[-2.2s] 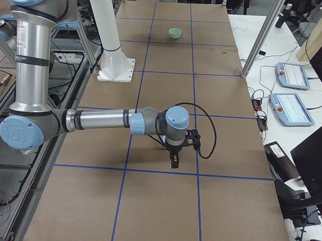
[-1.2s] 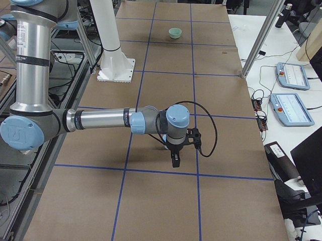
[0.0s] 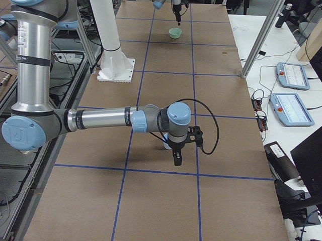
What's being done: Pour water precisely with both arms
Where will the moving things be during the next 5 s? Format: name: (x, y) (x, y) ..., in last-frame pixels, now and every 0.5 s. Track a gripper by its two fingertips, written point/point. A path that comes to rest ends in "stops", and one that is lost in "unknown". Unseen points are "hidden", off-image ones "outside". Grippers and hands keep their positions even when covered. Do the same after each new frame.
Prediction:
light green bowl: (175, 33) (175, 33) (175, 33) (175, 34) (181, 34) (184, 41) (183, 60) (182, 69) stops
robot's left gripper: (178, 21)/(180, 25) (176, 27)/(177, 31) (174, 29)/(175, 33) (173, 32)/(173, 32) (176, 30)/(176, 30) (183, 38)/(183, 38) (180, 61)/(180, 61) (179, 67)/(180, 68) (180, 60)/(184, 63) (183, 43)/(188, 48) (182, 39)/(187, 44)
robot's right gripper: (174, 146)/(177, 163) (177, 144)/(180, 161) (180, 141)/(184, 157) (180, 140)/(184, 157) (179, 141)/(183, 157) (177, 138)/(180, 155) (179, 136)/(181, 153) (179, 135)/(182, 151) (180, 134)/(183, 151) (178, 134)/(179, 150) (167, 138)/(165, 153)

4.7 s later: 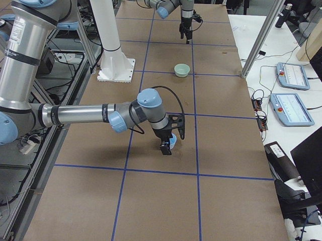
robot's right gripper: (172, 138)/(171, 154) (166, 136)/(163, 151) (164, 132)/(160, 145) (162, 131)/(158, 143) (163, 134)/(159, 147) (162, 133)/(159, 145) (163, 132)/(159, 143) (163, 136)/(159, 146) (164, 137)/(160, 148) stops

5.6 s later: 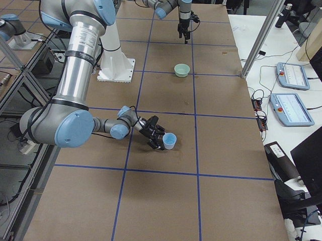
light blue cup: (170, 141) (170, 142) (170, 142) (175, 139) (181, 135) (187, 129) (193, 109) (190, 98) (187, 87) (184, 78) (182, 75)
robot's left gripper: (181, 39)/(186, 44) (181, 39)/(186, 44) (181, 39)/(186, 44) (181, 39)/(186, 44) (181, 39)/(186, 44) (181, 39)/(186, 44) (181, 39)/(186, 44) (182, 38)/(186, 43) (183, 33)/(187, 39) (185, 27)/(188, 32) (188, 22)/(190, 27)
robot's right gripper: (171, 139)/(166, 149) (172, 140)/(168, 151) (173, 142)/(169, 153) (176, 142)/(173, 150) (182, 138)/(181, 147) (189, 129)/(190, 137) (192, 108)/(197, 115) (192, 89)/(198, 95) (185, 83)/(192, 88) (181, 77)/(188, 82) (177, 71)/(184, 75)

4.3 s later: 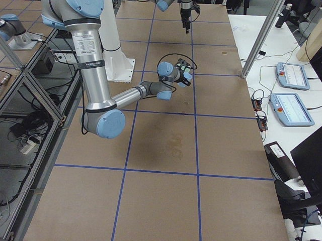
light blue cup: (185, 79) (183, 76) (180, 72) (178, 70) (177, 69) (176, 68) (176, 67) (177, 66) (177, 65) (182, 73) (187, 82)
robot's left gripper: (184, 29)/(187, 34) (187, 23)/(189, 29) (189, 19)/(191, 25) (190, 18)/(191, 24) stops
robot's right gripper: (182, 79)/(189, 84) (178, 73)/(185, 77) (176, 69)/(183, 72) (175, 69)/(183, 71) (174, 68)/(182, 70) (173, 69)/(181, 71) (173, 70)/(181, 72) (173, 70)/(182, 70) (174, 67)/(182, 68) (176, 64)/(183, 66) (183, 65)/(189, 68)

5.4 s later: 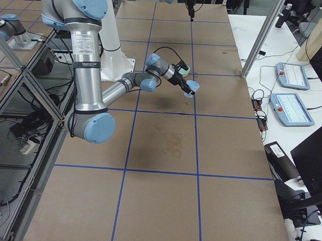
light blue cup: (191, 89) (191, 115) (191, 138) (188, 139) (185, 140) (182, 141) (181, 142) stops
robot's right gripper: (190, 87)/(194, 92) (196, 119)/(194, 127) (196, 138)/(193, 146) (192, 139)/(189, 147) (188, 139)/(185, 148) (186, 139)/(183, 147) (184, 141)/(181, 153) (183, 142)/(180, 155) (182, 141)/(180, 153) (181, 138)/(179, 151) (180, 134)/(178, 147)

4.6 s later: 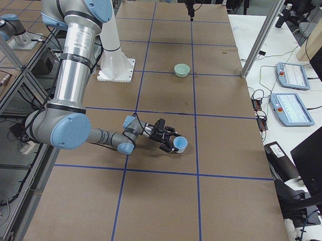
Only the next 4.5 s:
light green bowl: (182, 70) (182, 70) (182, 70) (182, 70) (182, 70) (182, 70) (182, 70) (182, 70) (181, 70) (184, 59)
robot's left gripper: (190, 16)/(192, 21) (190, 16)/(192, 21) (189, 19)/(191, 25) (184, 31)/(186, 37) (182, 46)/(184, 50) (181, 57)/(184, 62) (179, 62)/(181, 67) (179, 66)/(180, 68) (180, 66)/(180, 66) (184, 54)/(184, 55)
robot's right gripper: (181, 138)/(179, 150) (180, 132)/(178, 145) (183, 131)/(183, 143) (197, 136)/(199, 150) (198, 138)/(202, 153) (195, 137)/(200, 152) (194, 134)/(198, 150) (193, 133)/(197, 149) (192, 134)/(196, 150) (191, 136)/(195, 153)

